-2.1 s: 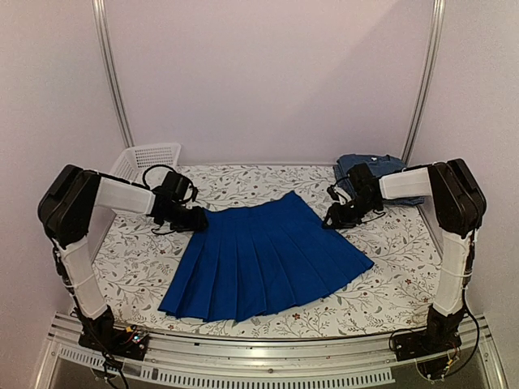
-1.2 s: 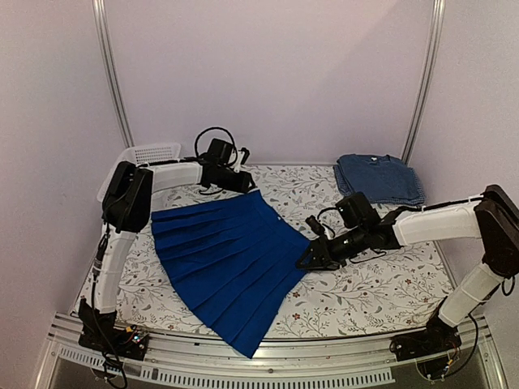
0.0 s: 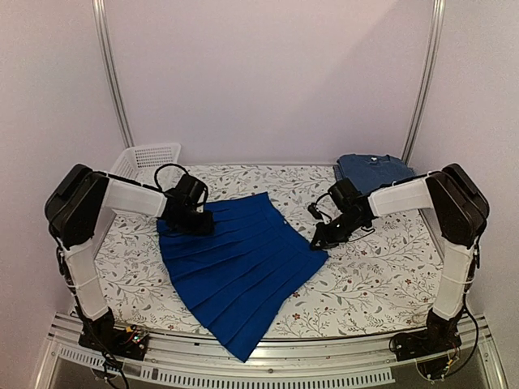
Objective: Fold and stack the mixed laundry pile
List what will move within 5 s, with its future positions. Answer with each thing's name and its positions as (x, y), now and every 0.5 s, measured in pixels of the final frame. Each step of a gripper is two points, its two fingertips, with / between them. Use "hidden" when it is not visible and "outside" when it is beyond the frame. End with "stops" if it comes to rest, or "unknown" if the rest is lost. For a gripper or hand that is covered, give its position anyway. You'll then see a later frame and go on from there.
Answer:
blue pleated skirt: (236, 265) (242, 257) (236, 250) (236, 250) (236, 249) (236, 247) (239, 244) (247, 246) (252, 243) (251, 235) (257, 229)
robot's left gripper: (203, 230)/(213, 229) (249, 197)/(257, 198) (220, 196)/(241, 199) (181, 237)/(205, 231) (179, 275)/(204, 260) (174, 302)/(202, 282) (187, 280)/(217, 281) (207, 297)/(230, 316) (222, 289)/(223, 290) (207, 235)/(207, 236) (236, 185)/(236, 185)
robot's right gripper: (312, 250)/(312, 250) (310, 279)/(311, 279) (300, 268)/(314, 263) (276, 303)/(285, 284) (281, 301)/(283, 294) (277, 291)/(277, 290) (296, 281)/(297, 280) (306, 283)/(307, 282) (307, 287)/(308, 286) (294, 263)/(295, 262) (303, 225)/(304, 225)

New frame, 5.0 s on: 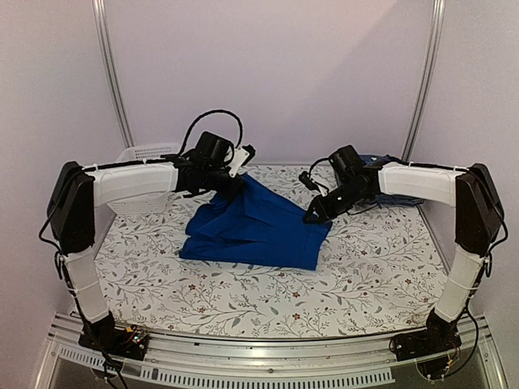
blue pleated skirt: (257, 229) (258, 222) (258, 222) (256, 226) (249, 244) (244, 263) (244, 263) (244, 263) (244, 263) (244, 263) (253, 260)
robot's left gripper: (239, 183)/(239, 184) (236, 177)/(249, 185) (205, 176)/(232, 182) (207, 225)/(233, 226) (182, 216)/(208, 213) (218, 214)/(247, 216) (242, 285)/(268, 291) (256, 297)/(264, 298) (260, 295)/(269, 297) (262, 291)/(263, 291) (281, 270)/(281, 271)
robot's right gripper: (305, 221)/(306, 221) (311, 224)/(315, 223) (310, 214)/(321, 212) (305, 222)/(314, 220) (276, 291)/(284, 288) (282, 243)/(290, 244) (270, 242)/(281, 246) (268, 241)/(278, 244) (270, 243)/(276, 244) (271, 241)/(271, 241) (283, 212)/(284, 212)

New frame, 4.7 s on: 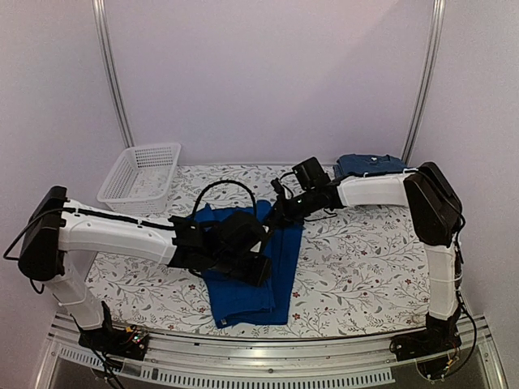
blue pleated skirt: (247, 260) (259, 259) (262, 260) (271, 259) (278, 256) (276, 254) (273, 251) (272, 250) (272, 249) (271, 256) (273, 270)
robot's left gripper: (269, 276)/(270, 276) (286, 288)/(286, 288) (296, 278)/(297, 278) (304, 289)/(305, 289) (261, 260)/(282, 268) (230, 242)/(240, 241) (218, 219)/(244, 227) (251, 280)/(269, 314) (270, 287)/(280, 316) (265, 291)/(265, 292) (262, 325)/(262, 325)
robot's right gripper: (265, 223)/(265, 223) (299, 231)/(300, 231) (301, 234)/(302, 234) (311, 234)/(312, 234) (312, 232)/(313, 233) (309, 229)/(310, 229) (318, 207)/(330, 210) (266, 230)/(272, 228) (267, 258)/(273, 257) (264, 264)/(270, 263) (253, 233)/(259, 232)

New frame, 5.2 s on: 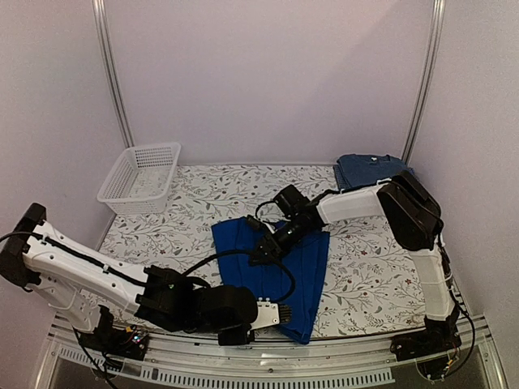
blue pleated skirt: (275, 274) (265, 284) (266, 284) (264, 279) (264, 274) (265, 276) (265, 276) (265, 275) (265, 270) (266, 263) (265, 255)
robot's left gripper: (260, 321)/(260, 321) (250, 278)/(250, 278) (253, 280)/(253, 281) (249, 258)/(249, 259) (252, 250)/(253, 252) (255, 245)/(260, 257) (225, 207)/(242, 219) (228, 251)/(243, 257) (242, 243)/(243, 243) (238, 235)/(238, 235) (237, 237)/(238, 237)
robot's right gripper: (250, 264)/(256, 263) (243, 300)/(247, 296) (256, 237)/(262, 236) (257, 249)/(262, 248) (257, 254)/(262, 254) (276, 222)/(284, 223) (299, 212)/(307, 213) (297, 255)/(306, 254) (300, 249)/(300, 249) (305, 235)/(306, 235) (297, 233)/(297, 233)

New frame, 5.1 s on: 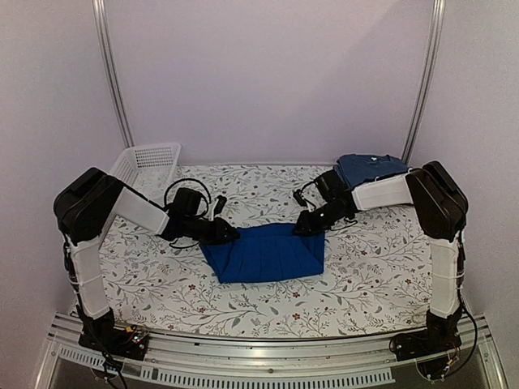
blue pleated skirt: (264, 253) (264, 253) (264, 253) (264, 253) (267, 254) (268, 254) (262, 254) (256, 255) (254, 254) (262, 247) (271, 241)
robot's left gripper: (235, 237)/(238, 236) (202, 202)/(220, 200) (197, 250)/(221, 248) (269, 248)/(284, 272) (291, 269)/(295, 286) (294, 272)/(295, 274) (294, 271)/(295, 272) (292, 269)/(293, 274) (286, 261)/(291, 280) (210, 233)/(236, 238) (212, 264)/(236, 255)
robot's right gripper: (295, 233)/(298, 232) (316, 191)/(334, 193) (327, 256)/(346, 264) (324, 250)/(340, 263) (323, 254)/(338, 268) (311, 253)/(324, 271) (296, 253)/(305, 272) (283, 253)/(290, 266) (276, 261)/(277, 263) (293, 252)/(294, 253) (301, 247)/(302, 248)

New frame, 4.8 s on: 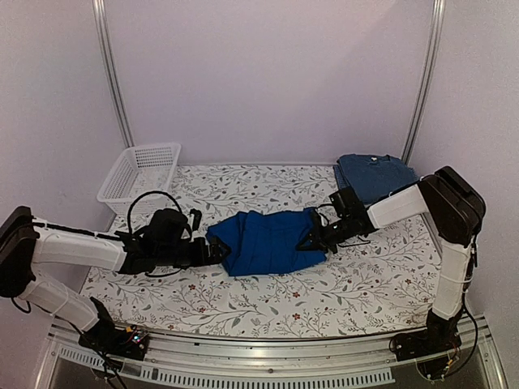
blue pleated skirt: (268, 242) (275, 240) (298, 220) (321, 200) (328, 189) (327, 180) (330, 161) (341, 160) (370, 158) (376, 169) (377, 170)
robot's left gripper: (205, 256)/(230, 250) (229, 259)/(247, 251) (265, 246)/(269, 245) (305, 207)/(307, 207) (305, 208)/(309, 207) (274, 215)/(292, 208) (271, 216)/(286, 209) (272, 217)/(287, 211) (272, 218)/(286, 211) (271, 218)/(284, 212) (265, 218)/(280, 212)
robot's right gripper: (298, 249)/(300, 250) (304, 246)/(306, 247) (308, 239)/(310, 240) (340, 209)/(342, 210) (345, 187)/(348, 187) (345, 177)/(348, 177) (344, 156)/(346, 156) (362, 152)/(365, 151) (401, 155)/(403, 155) (399, 174)/(411, 176) (410, 142)/(431, 146)

